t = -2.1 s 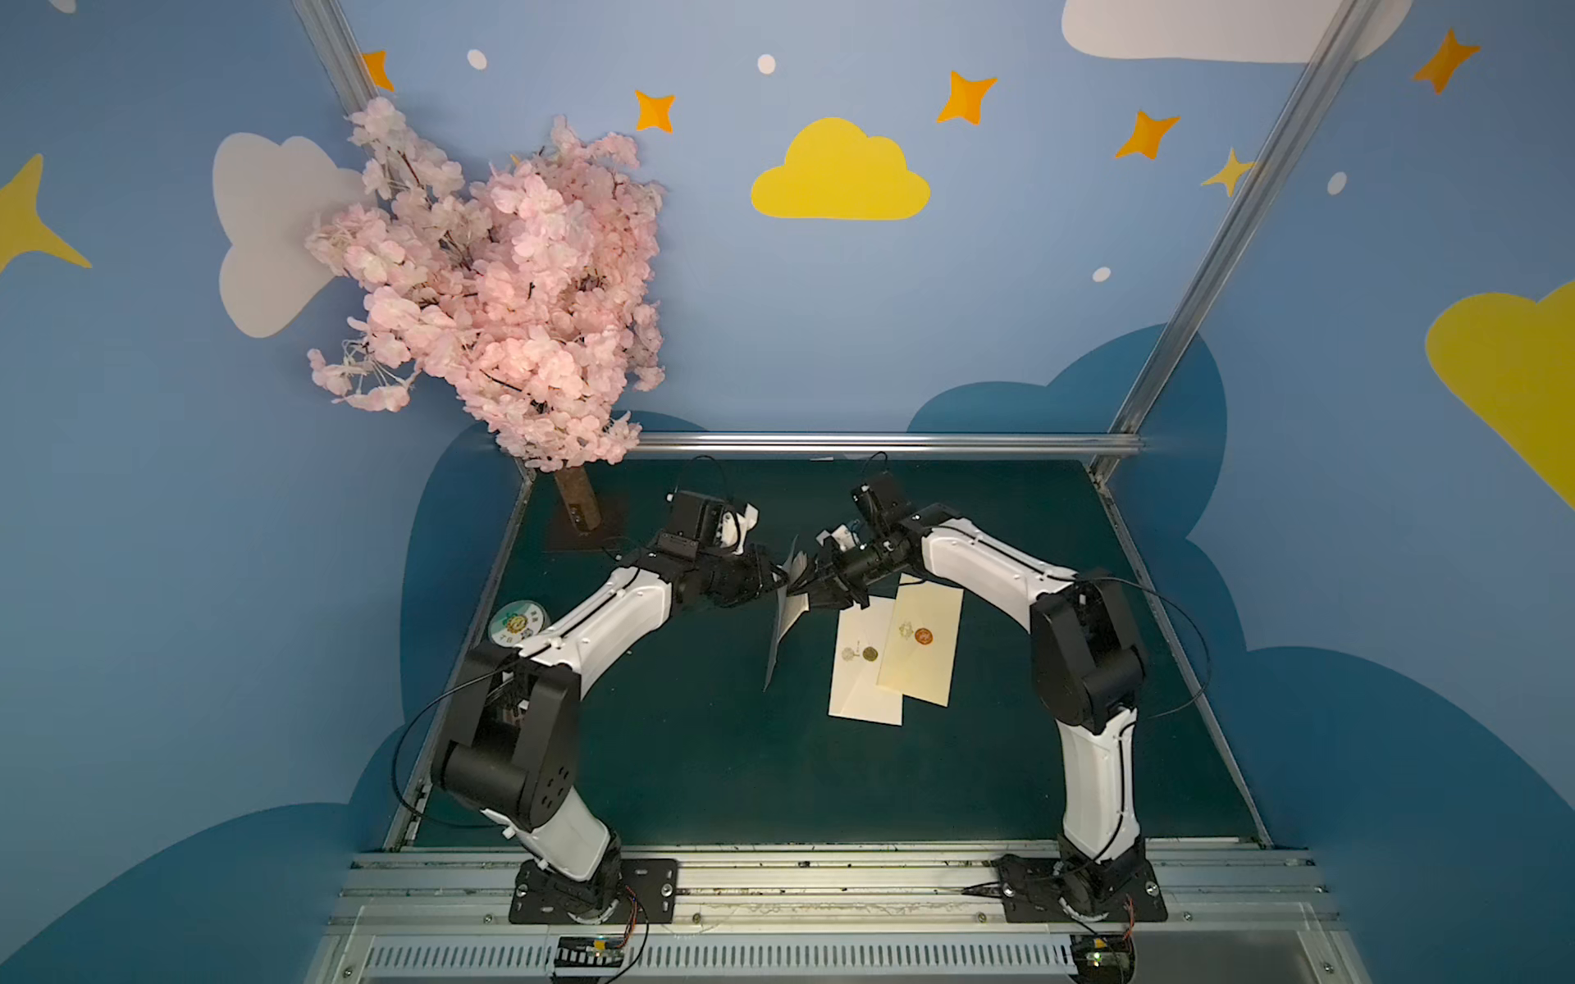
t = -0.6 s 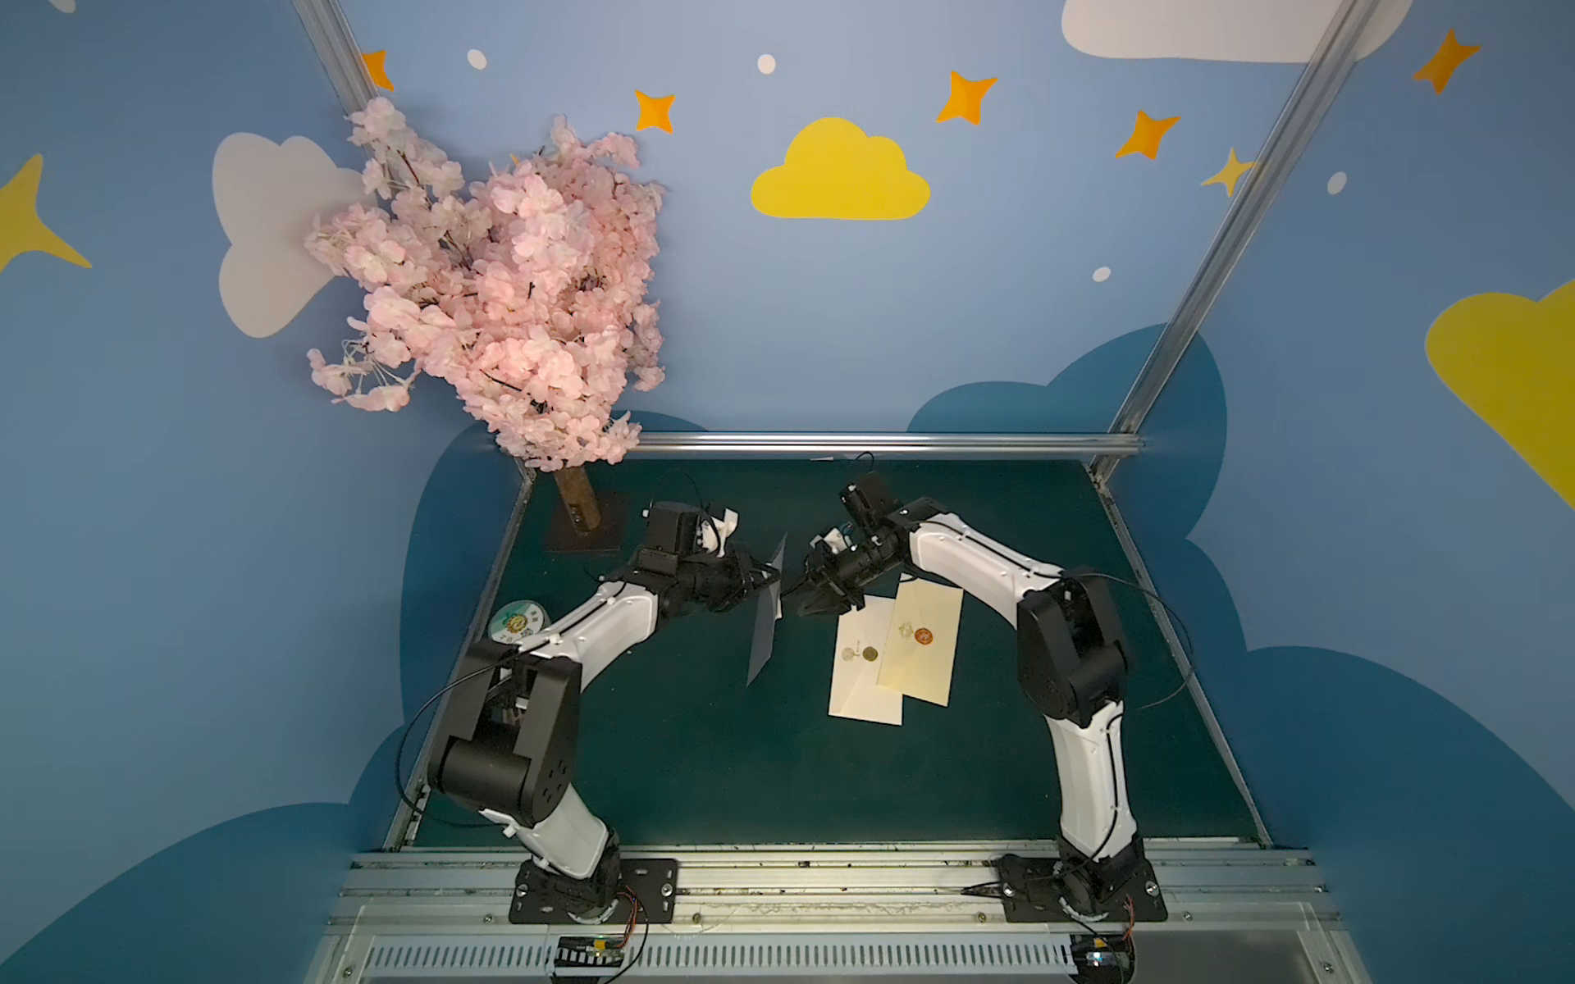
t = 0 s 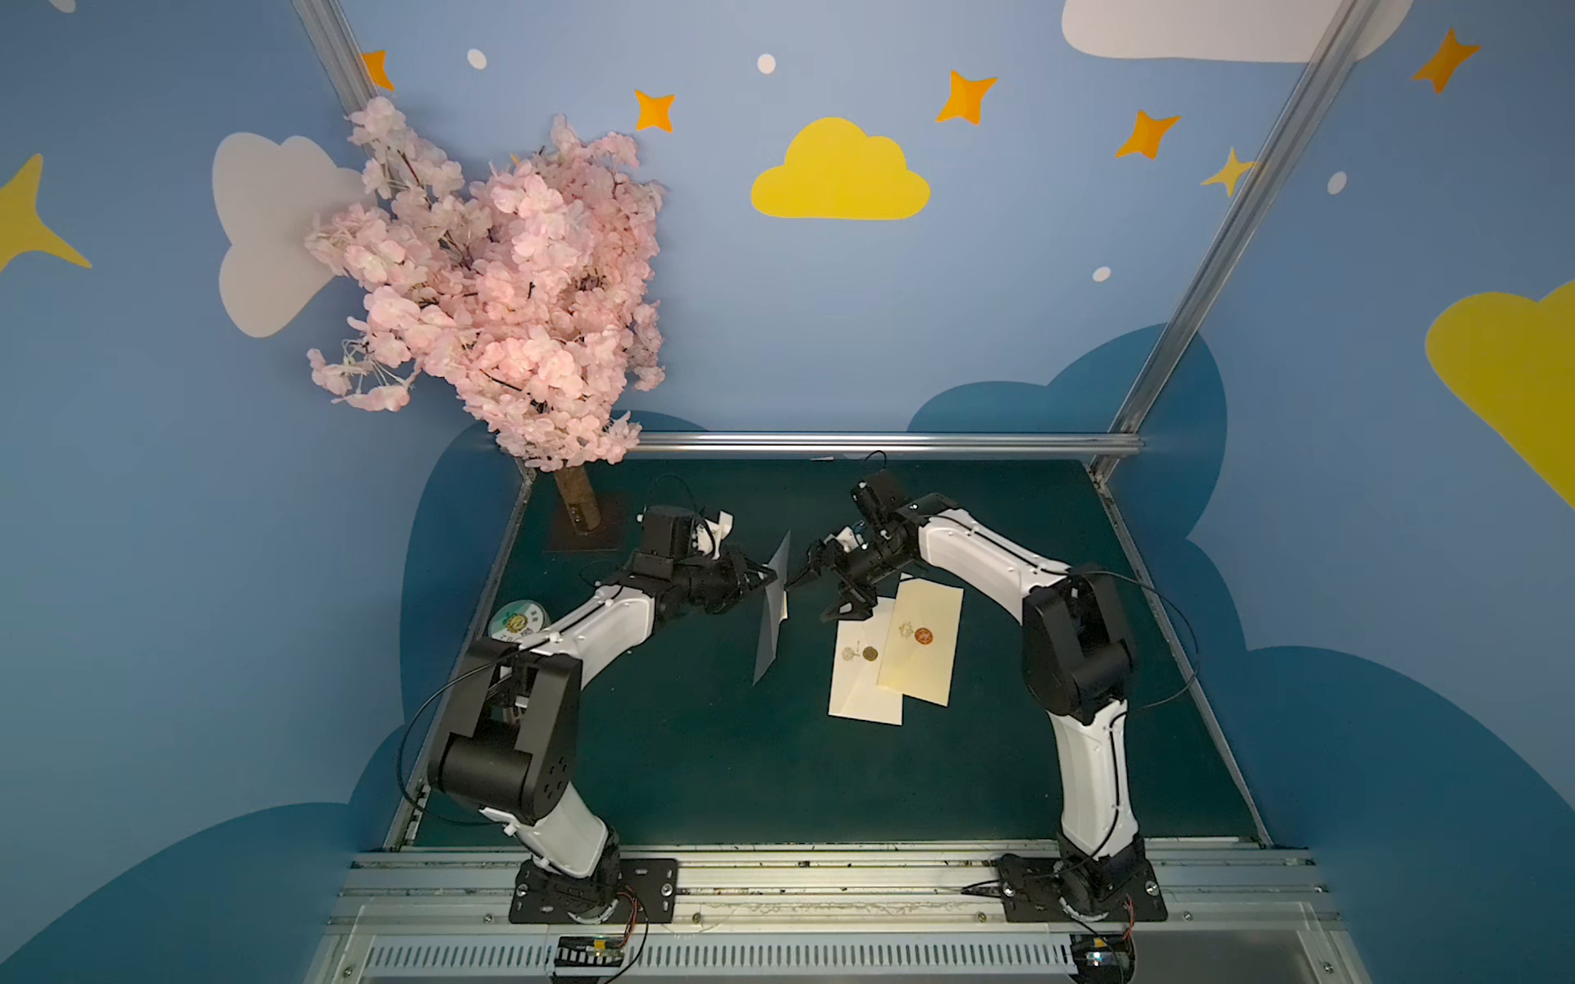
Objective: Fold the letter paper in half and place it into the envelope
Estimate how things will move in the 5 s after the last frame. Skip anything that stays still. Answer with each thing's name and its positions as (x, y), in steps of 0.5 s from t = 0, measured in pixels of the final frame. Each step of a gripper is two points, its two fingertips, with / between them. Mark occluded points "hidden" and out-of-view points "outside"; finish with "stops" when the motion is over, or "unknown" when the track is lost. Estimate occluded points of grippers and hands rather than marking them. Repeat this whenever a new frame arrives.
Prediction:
gray envelope: (770, 608) (763, 608) (777, 603) (792, 599) (797, 629) (788, 646) stops
folded letter paper: (778, 605) (773, 605) (783, 600) (793, 594) (791, 624) (782, 642) (780, 645) (780, 645) (780, 645) hidden hidden
robot's left gripper: (774, 575)/(774, 575) (773, 576)/(773, 576) (774, 570)/(774, 570) (776, 561)/(777, 561) (765, 600)/(765, 600) (736, 635)/(766, 610) (699, 628)/(719, 611) (729, 636)/(730, 636) (770, 623)/(770, 623) (790, 635)/(790, 635) (794, 641)/(794, 641)
robot's right gripper: (787, 589)/(819, 617) (780, 598)/(814, 625) (773, 614)/(808, 638) (795, 589)/(830, 613) (808, 592)/(845, 615) (812, 605)/(849, 628) (816, 614)/(853, 637) (821, 610)/(858, 633) (824, 610)/(860, 634) (825, 610)/(860, 633) (819, 624)/(819, 624)

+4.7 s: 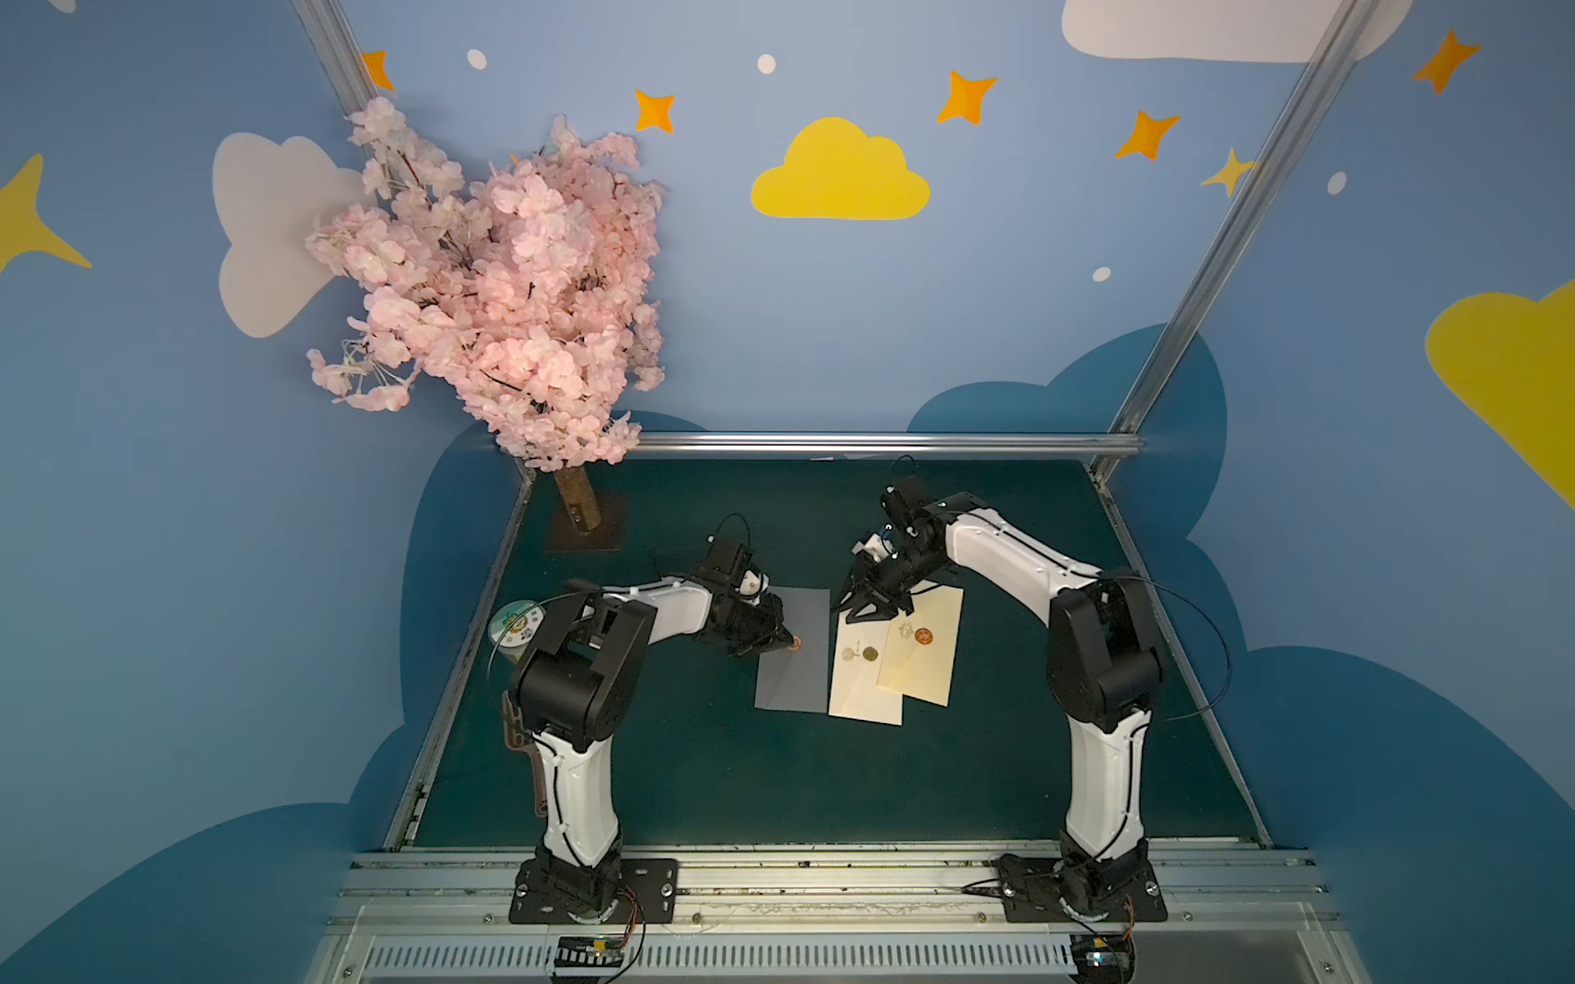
robot's left gripper: (792, 641)/(792, 641) (793, 643)/(793, 643) (790, 650)/(790, 650) (785, 658)/(785, 658) (790, 642)/(790, 642) (796, 647)/(796, 647) (804, 647)/(804, 647) (798, 642)/(798, 642) (807, 643)/(807, 642) (744, 580)/(794, 571) (604, 638)/(664, 624)
robot's right gripper: (832, 612)/(844, 620) (808, 631)/(808, 631) (799, 638)/(799, 638) (787, 638)/(787, 638) (794, 656)/(794, 656) (819, 669)/(819, 669) (828, 668)/(828, 668) (832, 668)/(832, 668) (847, 650)/(847, 650) (881, 564)/(928, 577) (983, 615)/(1041, 612)

